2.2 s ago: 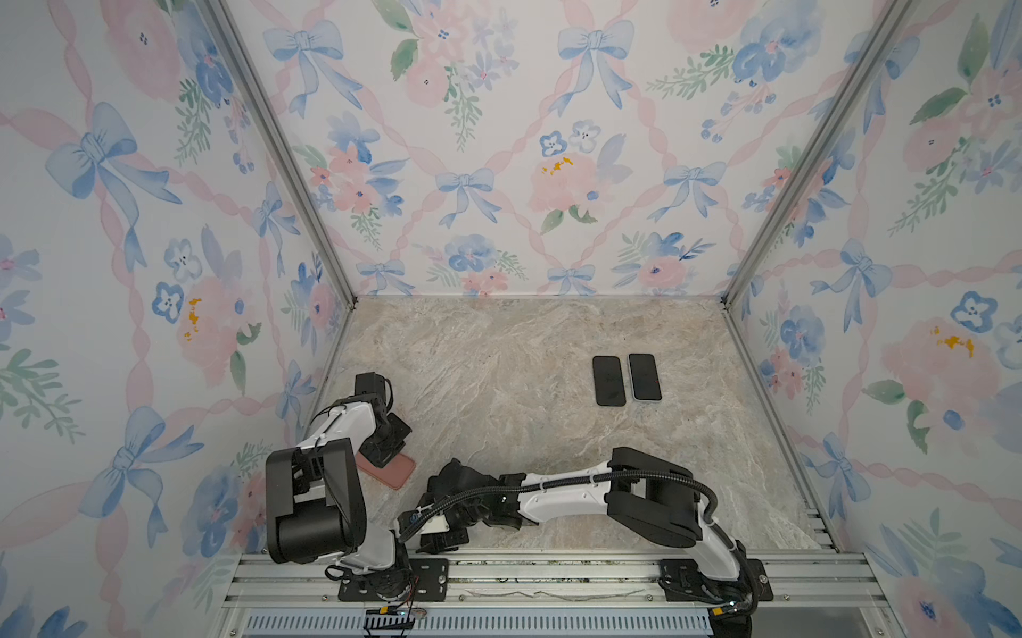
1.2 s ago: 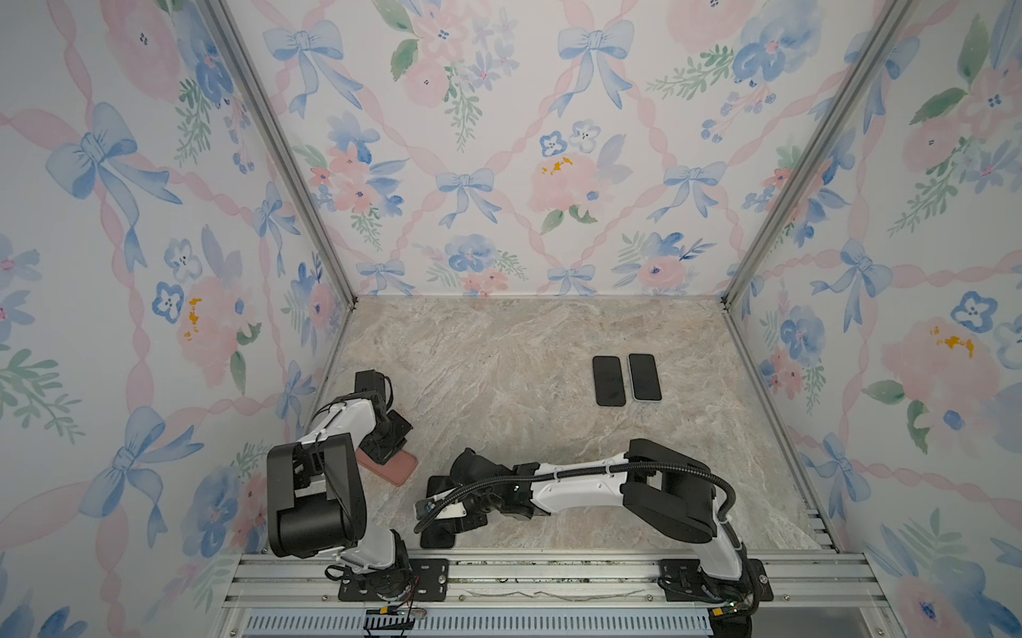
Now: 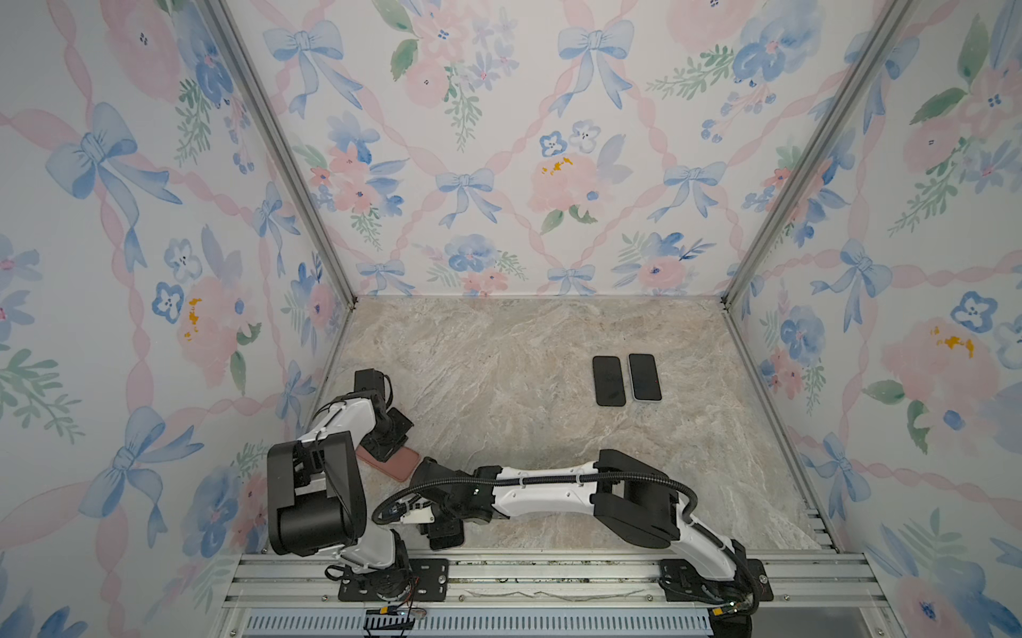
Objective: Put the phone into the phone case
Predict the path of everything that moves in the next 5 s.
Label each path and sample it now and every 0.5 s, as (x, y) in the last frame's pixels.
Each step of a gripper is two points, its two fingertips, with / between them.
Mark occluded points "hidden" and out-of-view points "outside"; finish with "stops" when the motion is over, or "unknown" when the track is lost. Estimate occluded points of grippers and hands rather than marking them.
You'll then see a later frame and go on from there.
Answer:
pink phone case: (391, 458) (391, 458) (391, 458) (391, 458) (399, 453) (435, 444) (486, 428) (496, 426) (506, 423) stops
black phone: (442, 510) (455, 510) (465, 510) (465, 510) (473, 502) (510, 481) (557, 470) (557, 458) (557, 447) (556, 439) (554, 437)
robot's left gripper: (402, 445)/(402, 445) (403, 444)/(403, 444) (403, 444)/(404, 444) (404, 444)/(405, 443) (409, 442)/(410, 441) (449, 438)/(451, 437) (512, 417)/(513, 416) (525, 418)/(539, 408) (513, 413)/(528, 404) (527, 423)/(538, 417) (533, 417)/(535, 416)
robot's right gripper: (419, 527)/(418, 507) (455, 523)/(457, 492) (458, 519)/(474, 477) (457, 530)/(474, 488) (466, 519)/(482, 486) (510, 489)/(528, 465) (556, 483)/(577, 463) (569, 478)/(592, 460) (558, 461)/(582, 445) (546, 451)/(569, 436) (540, 448)/(563, 433)

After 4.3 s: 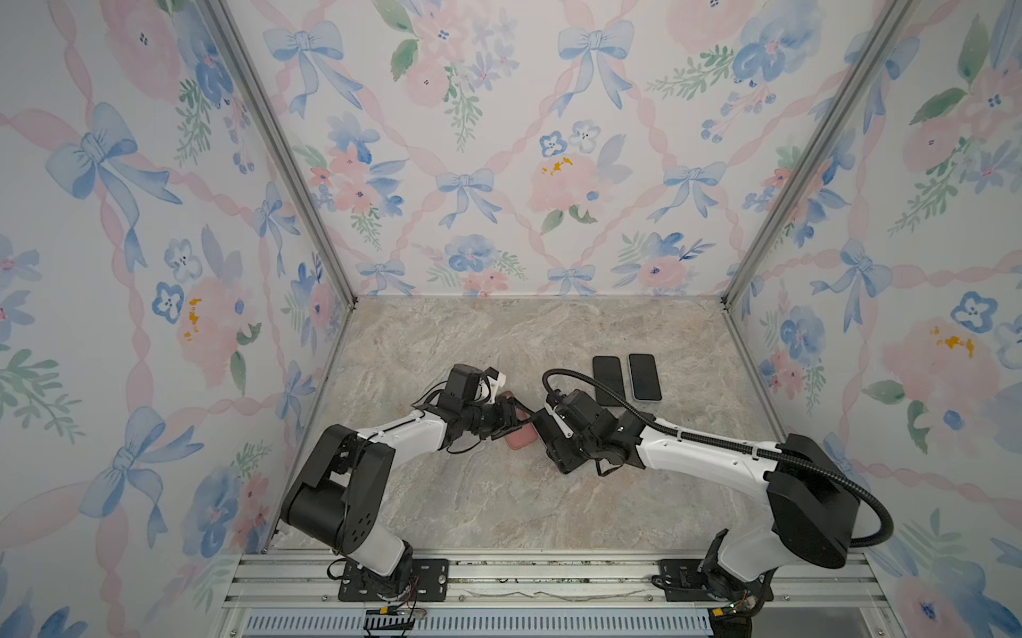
black phone: (557, 440) (555, 438) (553, 435) (551, 434) (556, 412) (565, 386) (570, 371) (570, 370) (569, 368) (569, 367) (567, 381)
robot's left gripper: (522, 425)/(535, 417) (532, 418)/(537, 415) (533, 416)/(534, 415) (533, 415)/(534, 415) (539, 395)/(539, 394) (545, 374)/(545, 373) (550, 363)/(550, 362) (549, 361)/(549, 360) (544, 358)/(544, 357) (543, 359)/(543, 358) (521, 365)/(534, 357)
robot's right gripper: (550, 452)/(573, 437) (541, 449)/(564, 434) (538, 447)/(567, 429) (560, 399)/(596, 384) (567, 400)/(603, 395) (598, 390)/(613, 408) (593, 375)/(594, 388) (588, 372)/(585, 382) (592, 378)/(591, 386) (590, 382)/(590, 383) (594, 395)/(594, 397)

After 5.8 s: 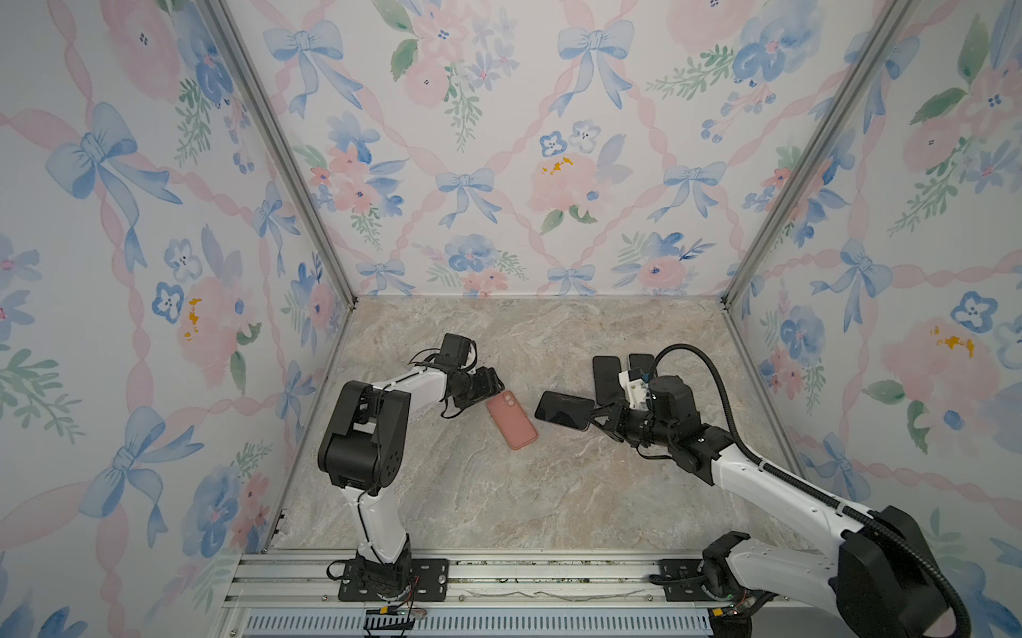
pink phone case: (513, 421) (518, 426) (535, 441) (548, 455) (552, 460) (553, 461) (552, 456) stops
black phone: (565, 410) (564, 411) (567, 413) (569, 423) (566, 441) (561, 451) (555, 449) (549, 444) (545, 442) (548, 448) (551, 451)
robot's left gripper: (482, 397)/(503, 388) (496, 401)/(516, 394) (508, 422)/(526, 417) (521, 454)/(539, 450) (510, 453)/(529, 447) (518, 448)/(537, 442) stops
robot's right gripper: (585, 415)/(587, 416) (585, 416)/(586, 418) (586, 417)/(587, 419) (593, 425)/(594, 426) (596, 447)/(598, 449) (583, 456)/(585, 458) (577, 454)/(578, 456) (569, 450)/(571, 451) (567, 448)/(569, 450) (568, 456)/(577, 461) (572, 458)/(586, 461)

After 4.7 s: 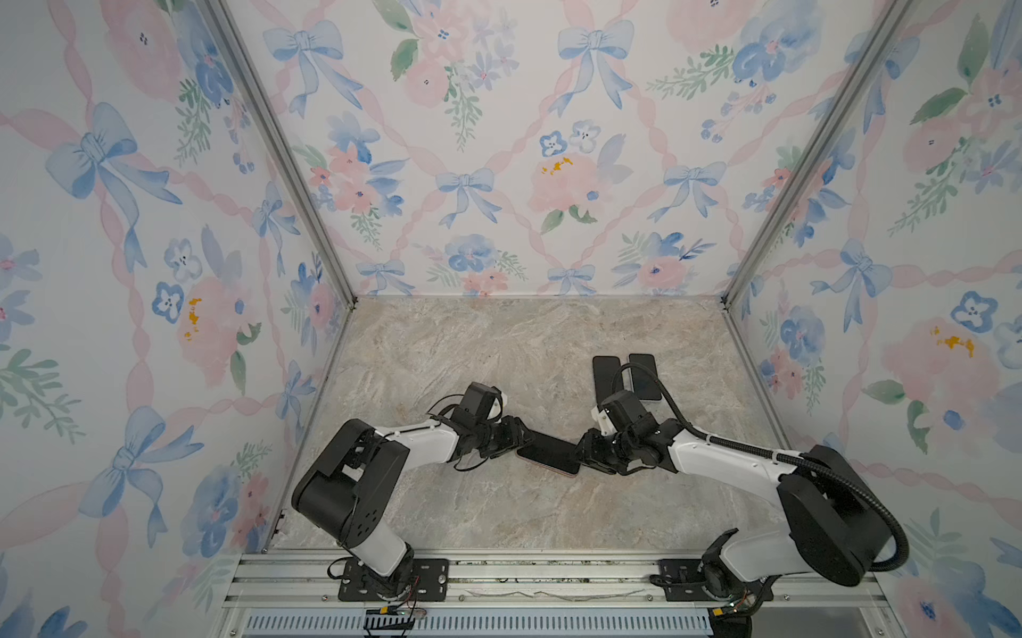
robot's left gripper: (517, 446)/(534, 439) (517, 447)/(533, 440) (518, 448)/(533, 441) (520, 449)/(535, 442) (520, 444)/(535, 438) (512, 445)/(527, 439) (512, 459)/(528, 453) (526, 459)/(542, 454) (540, 440)/(555, 435) (533, 451)/(546, 447) (532, 470)/(543, 469)
robot's right gripper: (570, 457)/(582, 462) (579, 462)/(591, 465) (576, 475)/(584, 476) (576, 475)/(581, 475) (571, 476)/(576, 476) (563, 476)/(573, 477) (567, 442)/(583, 440) (565, 447)/(581, 445) (558, 453)/(572, 451) (569, 443)/(583, 443) (567, 461)/(582, 463)

